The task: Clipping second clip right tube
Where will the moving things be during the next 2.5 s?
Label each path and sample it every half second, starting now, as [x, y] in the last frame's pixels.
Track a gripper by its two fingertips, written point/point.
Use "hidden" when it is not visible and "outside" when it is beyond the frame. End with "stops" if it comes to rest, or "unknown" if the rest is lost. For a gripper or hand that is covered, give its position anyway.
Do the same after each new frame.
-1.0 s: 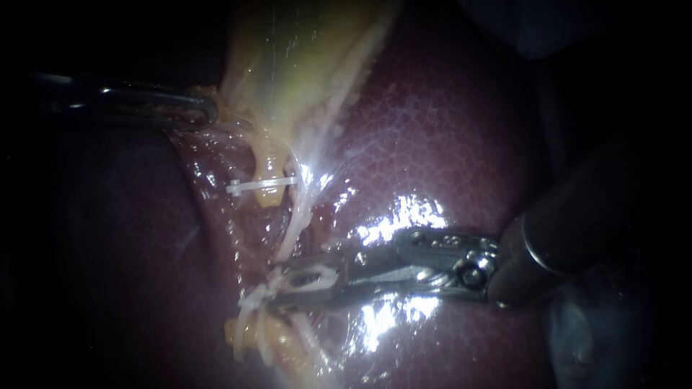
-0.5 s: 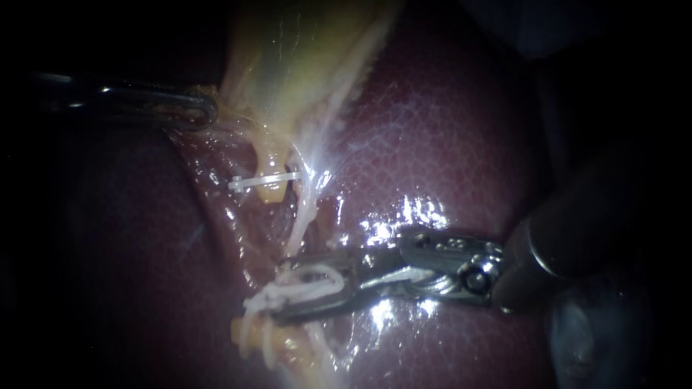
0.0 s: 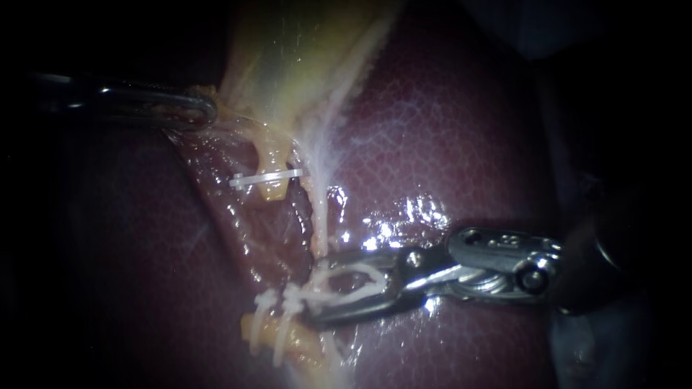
white plastic surgical clip: [345, 285] [377, 270] [362, 261] [325, 264] [327, 272] [325, 270]
right gripper: [317, 267]/[307, 320] [346, 250]/[342, 303] [330, 243]/[328, 293] [296, 247]/[289, 293] [289, 256]/[289, 305] [282, 263]/[284, 300]

